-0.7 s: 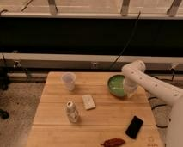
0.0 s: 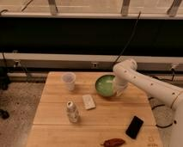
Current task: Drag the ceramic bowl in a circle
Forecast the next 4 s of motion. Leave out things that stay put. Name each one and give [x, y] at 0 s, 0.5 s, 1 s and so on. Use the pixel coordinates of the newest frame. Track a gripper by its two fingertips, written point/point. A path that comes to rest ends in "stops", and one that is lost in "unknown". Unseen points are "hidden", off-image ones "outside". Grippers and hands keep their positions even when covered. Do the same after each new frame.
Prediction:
green ceramic bowl: [107, 86] [109, 92] [110, 99] [123, 96] [123, 88] [112, 84] [103, 88] [107, 93] [111, 97]
robot's right gripper: [118, 97]/[114, 93] [117, 103]/[113, 100] [126, 109]/[122, 106] [136, 108]/[133, 104] [133, 99]/[129, 96] [121, 95]/[117, 92] [115, 99]/[111, 96] [118, 105]/[113, 102] [125, 107]/[121, 104]

